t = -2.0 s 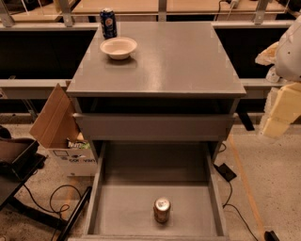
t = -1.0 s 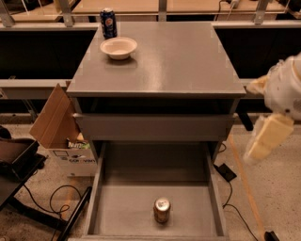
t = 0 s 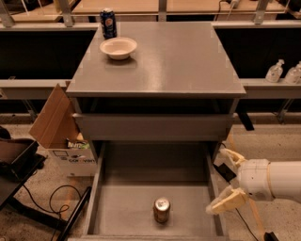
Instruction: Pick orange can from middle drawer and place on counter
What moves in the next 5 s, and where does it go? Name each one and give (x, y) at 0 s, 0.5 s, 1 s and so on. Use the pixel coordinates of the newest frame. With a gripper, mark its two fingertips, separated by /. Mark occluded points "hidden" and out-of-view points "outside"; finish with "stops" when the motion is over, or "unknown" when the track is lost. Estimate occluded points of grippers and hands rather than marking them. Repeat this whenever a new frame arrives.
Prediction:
orange can: (162, 210) (162, 210) (162, 210) (162, 210) (162, 210) (162, 210) (162, 210) (162, 210) (160, 205) (158, 192) (158, 166)
white robot gripper with tan fingers: (208, 210)/(221, 150) (206, 211)/(220, 151) (201, 219)/(215, 161) (195, 236)/(205, 184) (187, 239)/(194, 193) (178, 239)/(186, 189) (171, 233)/(179, 185) (162, 230)/(170, 190) (155, 217)/(161, 191) (150, 197)/(155, 180) (148, 170)/(153, 154)

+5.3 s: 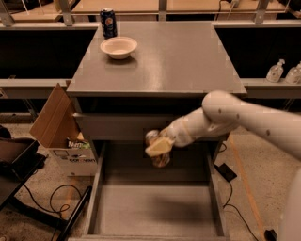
orange can: (158, 149) (166, 116) (178, 83) (179, 80) (180, 76) (182, 72) (182, 70) (204, 54) (202, 45) (189, 41) (175, 36)
white robot gripper with tan fingers: (147, 152)/(152, 137) (153, 117)/(159, 104) (164, 82)/(169, 70) (165, 79)/(170, 67) (165, 76)/(171, 65) (166, 72)/(172, 61) (166, 70)/(173, 60) (187, 52)/(193, 42) (185, 43)/(194, 33) (173, 38)/(184, 30) (160, 33)/(174, 26)

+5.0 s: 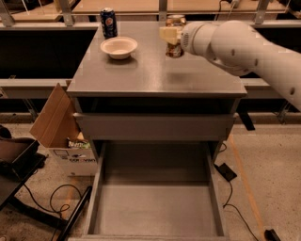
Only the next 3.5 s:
orange can: (175, 36) (166, 47) (162, 52) (162, 53) (164, 52) stops
white robot gripper with tan fingers: (160, 33)/(174, 26) (152, 45)/(169, 38) (148, 50)/(168, 43) (147, 51)/(170, 45) (144, 53)/(178, 46) (140, 55)/(186, 48) (151, 42)/(197, 34) (169, 23)/(209, 13)

